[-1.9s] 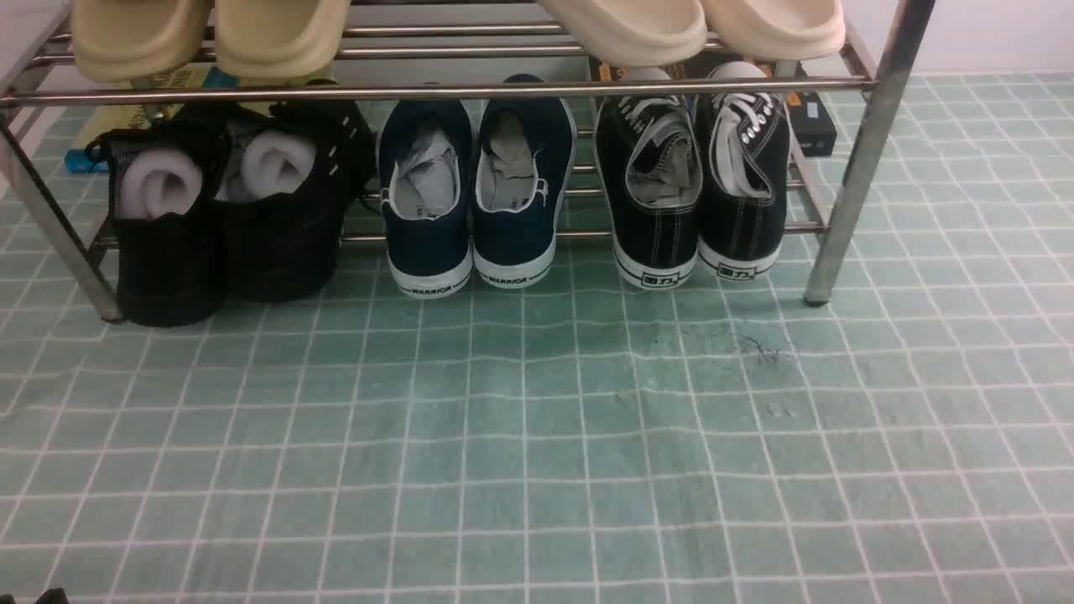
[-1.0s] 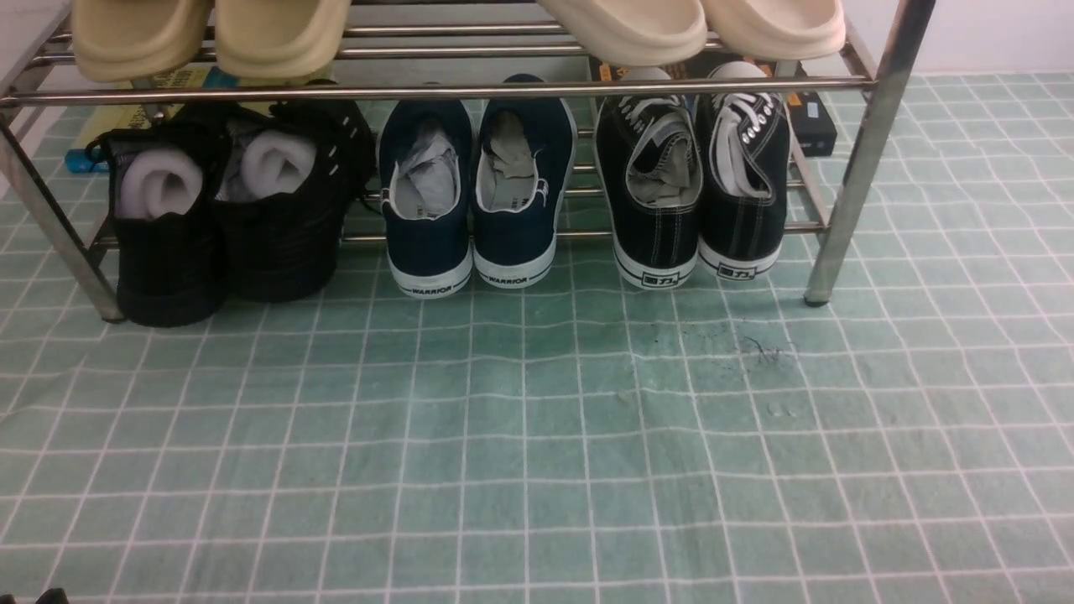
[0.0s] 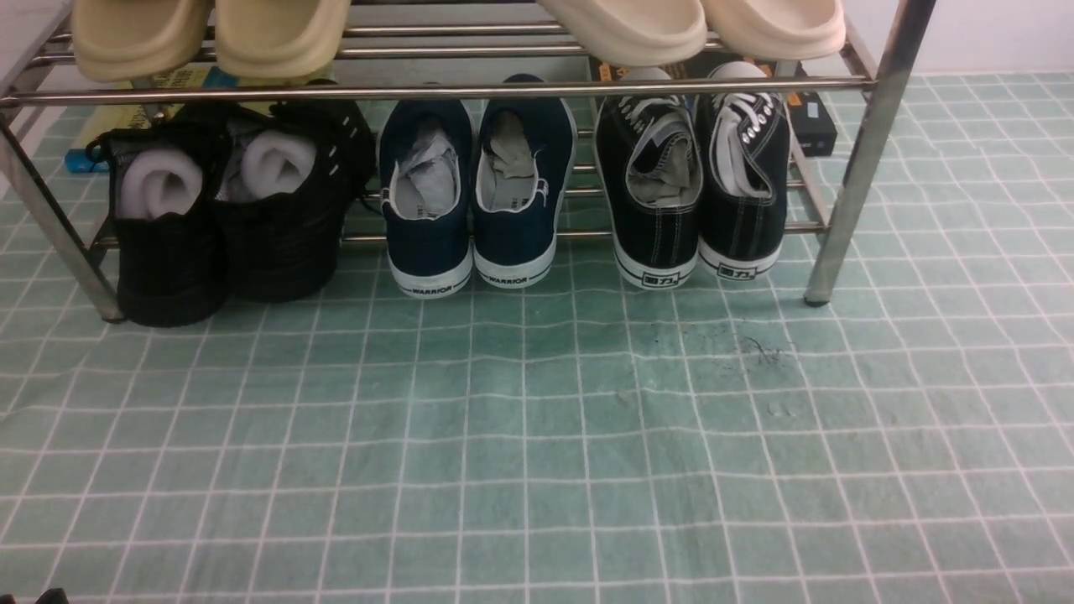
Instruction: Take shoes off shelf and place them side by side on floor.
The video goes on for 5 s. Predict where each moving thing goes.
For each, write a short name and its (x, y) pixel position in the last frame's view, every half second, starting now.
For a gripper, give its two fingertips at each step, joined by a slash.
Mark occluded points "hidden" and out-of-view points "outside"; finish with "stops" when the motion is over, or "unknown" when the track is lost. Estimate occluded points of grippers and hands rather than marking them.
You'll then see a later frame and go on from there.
black canvas sneaker with white laces: (649, 180) (649, 180) (649, 180) (649, 180) (649, 180) (651, 186) (679, 244) (669, 334) (646, 460) (646, 447) (646, 434)
robot's right gripper: outside outside (1072, 438)/outside (757, 298)/(762, 297) (621, 195)/(662, 182) (624, 217)/(635, 212) (647, 234)/(649, 233) (700, 370)/(703, 368) (600, 478)/(603, 477) (615, 444)/(619, 442) (605, 463)/(622, 458)

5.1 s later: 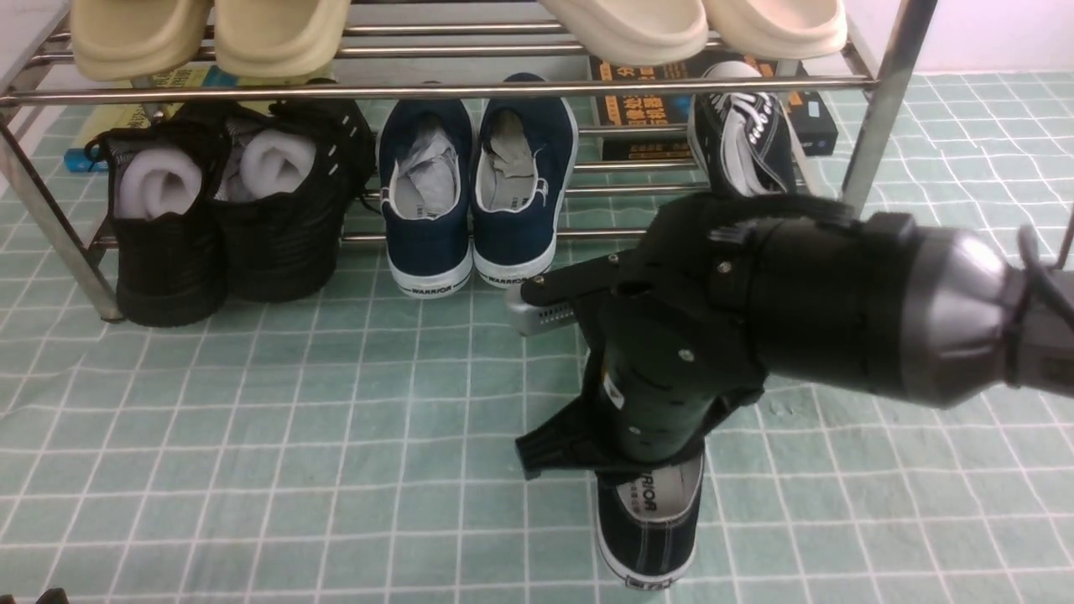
black canvas sneaker with white laces: (748, 173) (748, 173) (748, 173) (747, 176) (780, 223) (811, 339) (793, 412) (782, 425) stops
robot's right gripper: (609, 467)/(635, 459) (673, 251)/(722, 237) (728, 179)/(788, 173) (706, 208)/(753, 199) (761, 227)/(764, 226) (794, 370)/(797, 369) (756, 444)/(759, 443) (730, 477)/(754, 472) (841, 471)/(883, 456) (1047, 493)/(1047, 493) (964, 491)/(964, 491)

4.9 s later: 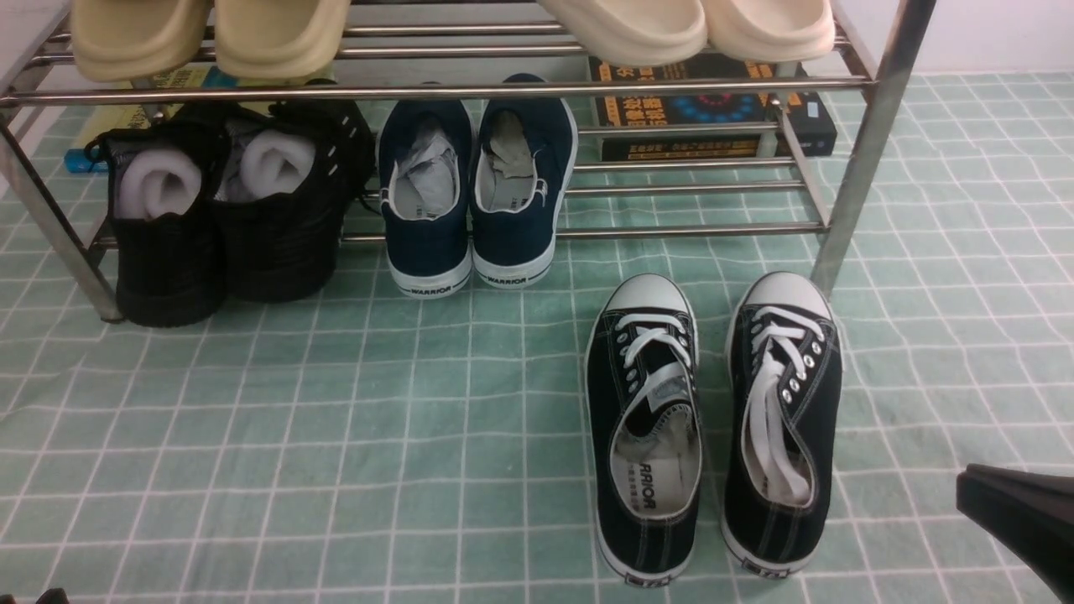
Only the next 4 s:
robot's right gripper: (965, 494)/(965, 494) (964, 493)/(964, 492) (965, 492)/(967, 491) outside outside outside stops

